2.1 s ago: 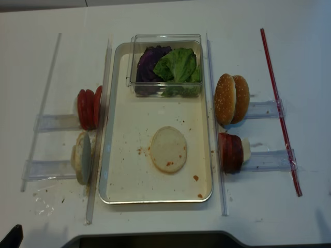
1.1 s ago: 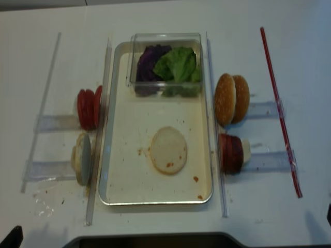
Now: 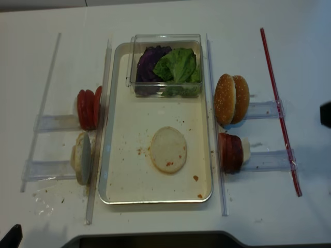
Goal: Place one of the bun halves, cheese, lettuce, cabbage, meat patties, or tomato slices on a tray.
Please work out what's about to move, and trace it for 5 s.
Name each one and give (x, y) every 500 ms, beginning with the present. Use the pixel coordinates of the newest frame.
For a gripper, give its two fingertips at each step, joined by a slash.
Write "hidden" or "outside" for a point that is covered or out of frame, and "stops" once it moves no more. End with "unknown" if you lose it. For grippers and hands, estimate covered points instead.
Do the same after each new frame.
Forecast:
right gripper: outside (303, 43)/(330, 39) (263, 21)/(302, 15) (205, 30)/(246, 23) (178, 44)/(216, 36) (173, 53)/(208, 46) (168, 60)/(202, 54) (165, 67)/(199, 63) (165, 69)/(198, 65) (165, 70)/(198, 67) (167, 71)/(196, 69)

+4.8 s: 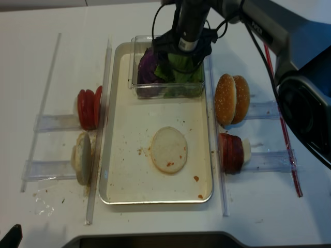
green lettuce leaf: (177, 67) (179, 68) (183, 69) (183, 69) (177, 56) (176, 48) (174, 40) (169, 85) (169, 120) (172, 127) (172, 130)
right gripper: (165, 71)/(198, 68) (171, 72)/(192, 70) (181, 73)/(186, 72) (183, 73)/(187, 73) (178, 55)/(183, 55) (178, 49)/(183, 48) (177, 42)/(182, 42) (171, 86)/(176, 86) (170, 121)/(175, 121) (171, 129)/(178, 128) (167, 135)/(180, 133)

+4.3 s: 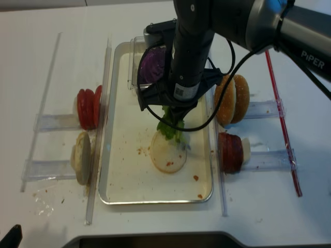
green lettuce leaf: (172, 126) (172, 129) (172, 132) (172, 135) stops
right gripper: (172, 126)/(177, 126) (168, 132)/(179, 131) (165, 138)/(181, 136) (161, 144)/(183, 141) (156, 142)/(184, 136) (164, 124)/(197, 117) (185, 92)/(219, 87) (206, 61)/(241, 57) (243, 43)/(280, 41) (292, 93)/(326, 91) (323, 150)/(330, 150)

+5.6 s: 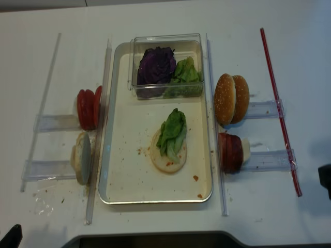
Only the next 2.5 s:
right gripper: (330, 200)/(330, 202) (330, 229)/(330, 230) outside outside outside outside

